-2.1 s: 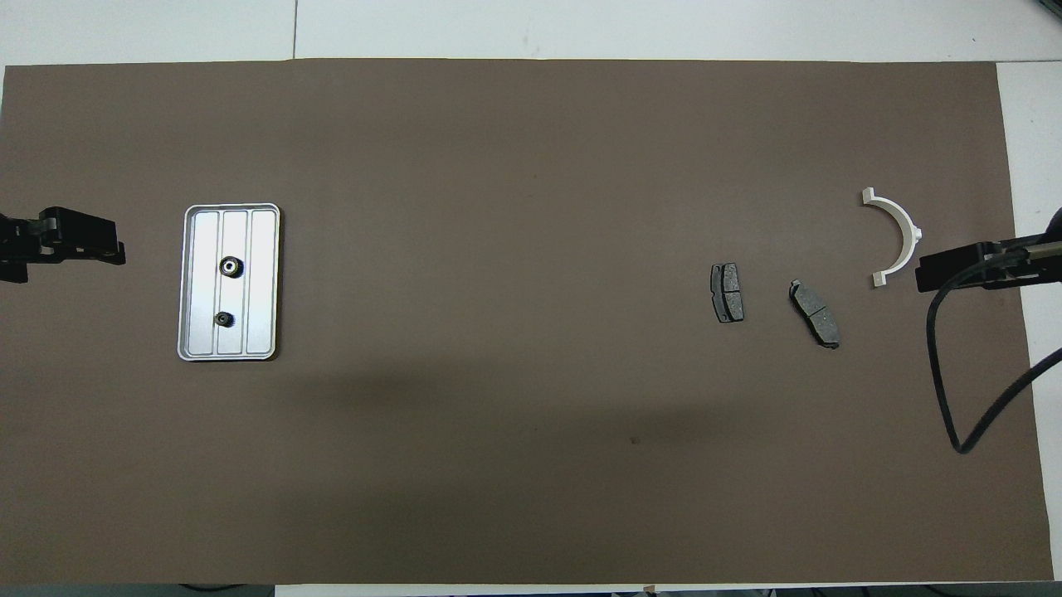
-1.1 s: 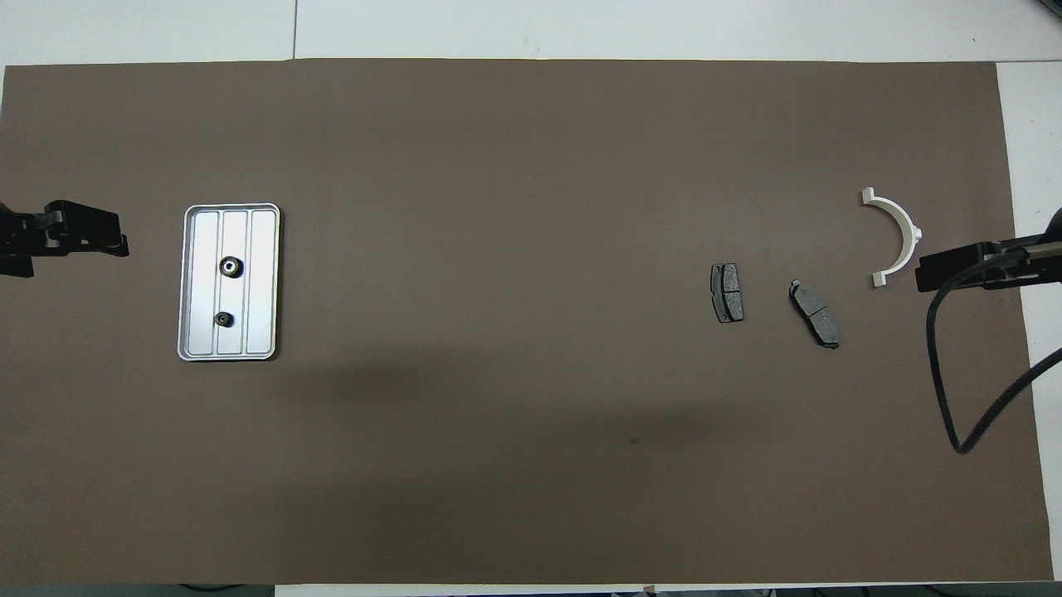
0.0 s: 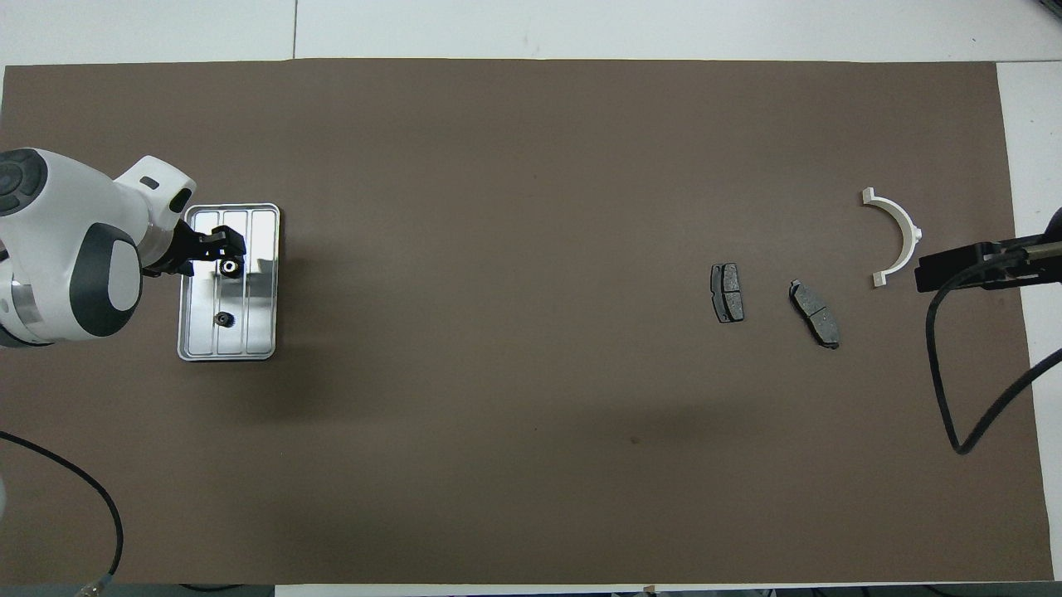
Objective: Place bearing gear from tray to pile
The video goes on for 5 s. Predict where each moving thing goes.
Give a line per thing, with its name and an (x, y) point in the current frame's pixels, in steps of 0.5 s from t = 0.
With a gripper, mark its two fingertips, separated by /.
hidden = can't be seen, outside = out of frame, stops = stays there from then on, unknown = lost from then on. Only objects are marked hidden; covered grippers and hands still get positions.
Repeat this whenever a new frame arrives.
large black bearing gear: (231, 265) (231, 265) (231, 265) hidden hidden (481, 277) (481, 277) (481, 277) (481, 277) hidden hidden
robot's left gripper: (235, 257)/(193, 268) (239, 266)/(211, 273) (296, 232)/(276, 241) (467, 250)/(449, 261) (484, 263)/(467, 274) (491, 268)/(464, 286) (419, 285)/(364, 306) (283, 301)/(229, 308) (249, 313)/(203, 316) (245, 314)/(204, 317) (234, 315)/(212, 317)
robot's right gripper: (1028, 271)/(926, 279) (1031, 271)/(928, 280) (1032, 271)/(929, 280) (989, 249)/(893, 254) (849, 234)/(773, 228) (767, 229)/(701, 218) (734, 237)/(670, 221) (625, 262)/(567, 239) (547, 267)/(494, 240) (511, 275)/(459, 251) (510, 282)/(459, 260)

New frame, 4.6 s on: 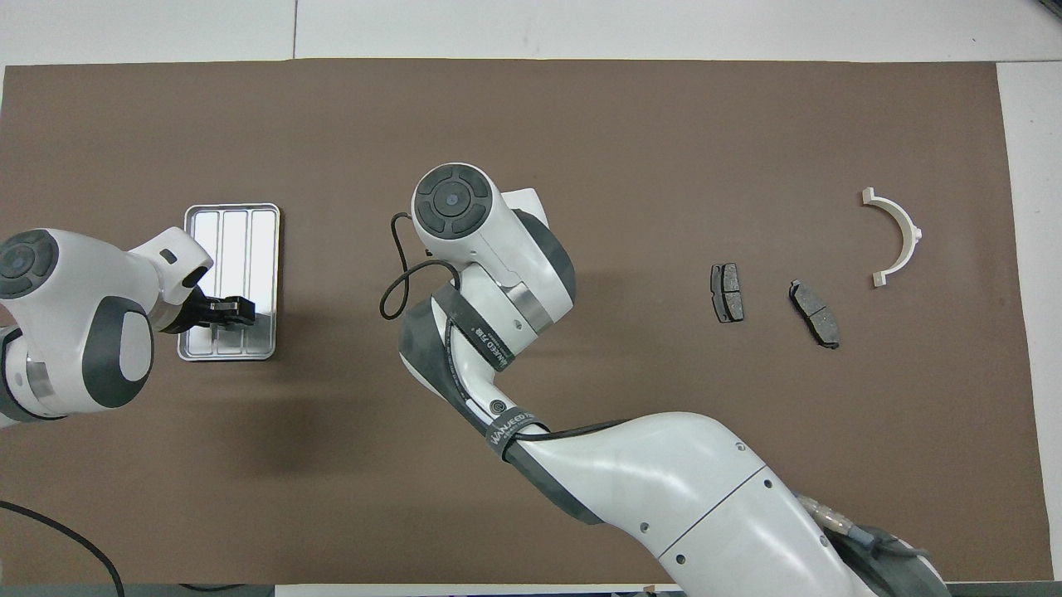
small black bearing gear: (224, 318) (213, 312) (205, 307) (224, 307) (239, 307) hidden hidden (484, 277) stops
robot's left gripper: (242, 315)/(206, 317) (229, 315)/(214, 316) (220, 301)/(204, 304) (255, 301)/(240, 304) (256, 300)/(241, 303) (383, 262)/(368, 269) (472, 255)/(460, 262) (485, 269)/(472, 277) (426, 231)/(375, 263) (162, 256)/(86, 284) (155, 281)/(76, 307)
robot's right gripper: (509, 278)/(458, 256) (510, 282)/(460, 261) (505, 281)/(465, 264) (494, 273)/(475, 265) (529, 259)/(509, 251) (752, 166)/(726, 166) (798, 167)/(775, 170) (796, 179)/(775, 183) (792, 182)/(771, 185) (794, 178)/(740, 186) (654, 214)/(589, 205)

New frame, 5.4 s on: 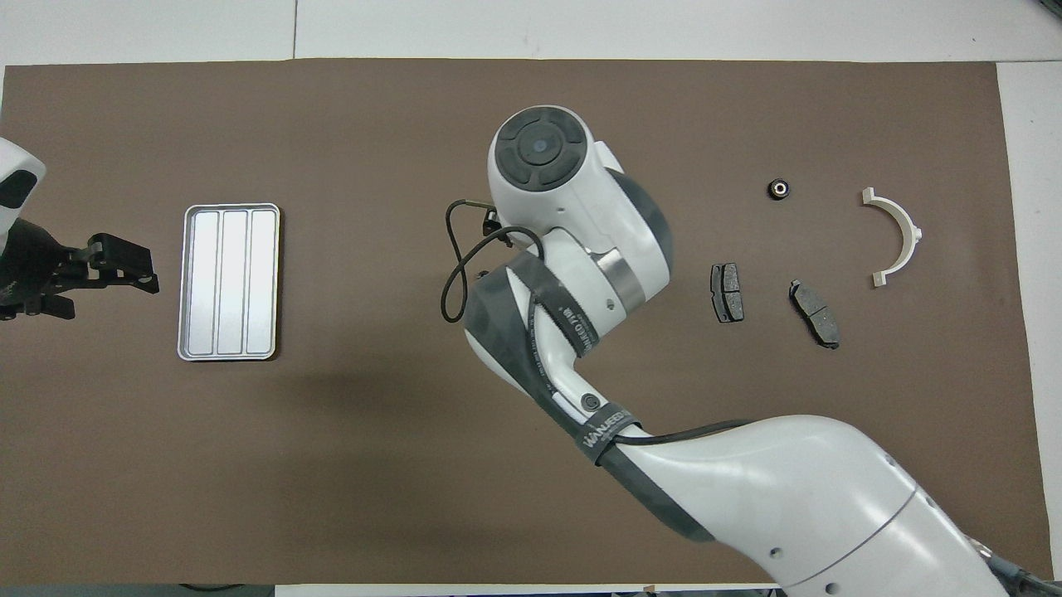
robot's right gripper: (541, 272)/(483, 253) (518, 277)/(465, 260) (510, 282)/(462, 268) (501, 273)/(478, 266) (495, 271)/(482, 267) (523, 260)/(509, 257) (663, 178)/(647, 177) (726, 176)/(712, 177) (733, 186)/(719, 187) (760, 172)/(706, 175) (770, 165)/(710, 168)

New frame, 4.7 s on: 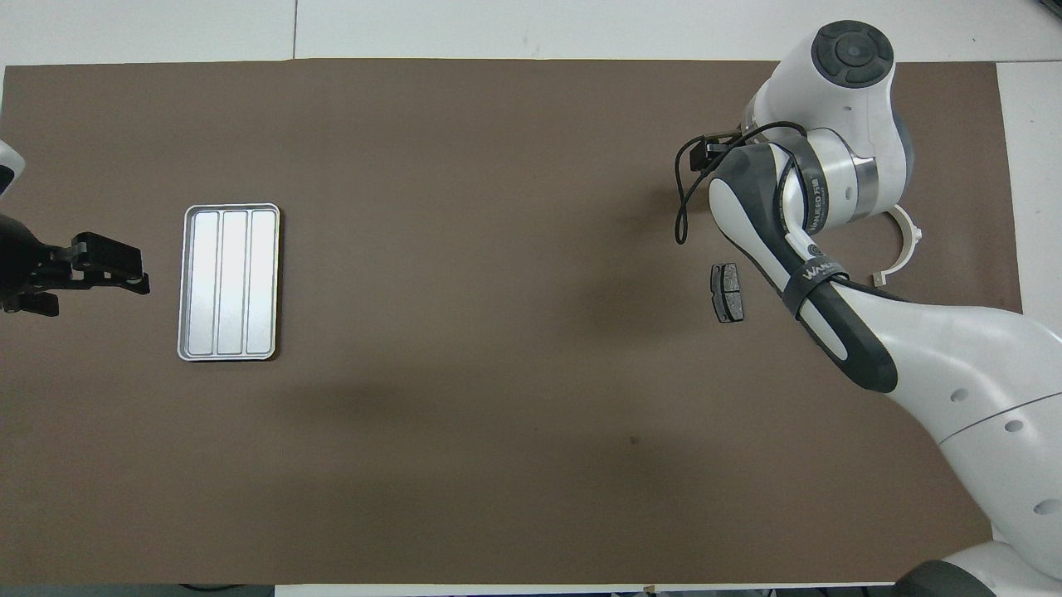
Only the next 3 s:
robot's right gripper: (767, 166)/(708, 170) (774, 164)/(714, 167) (817, 150)/(752, 155) (904, 176)/(828, 186) (990, 251)/(895, 264) (993, 290)/(897, 300) (998, 272)/(901, 282)

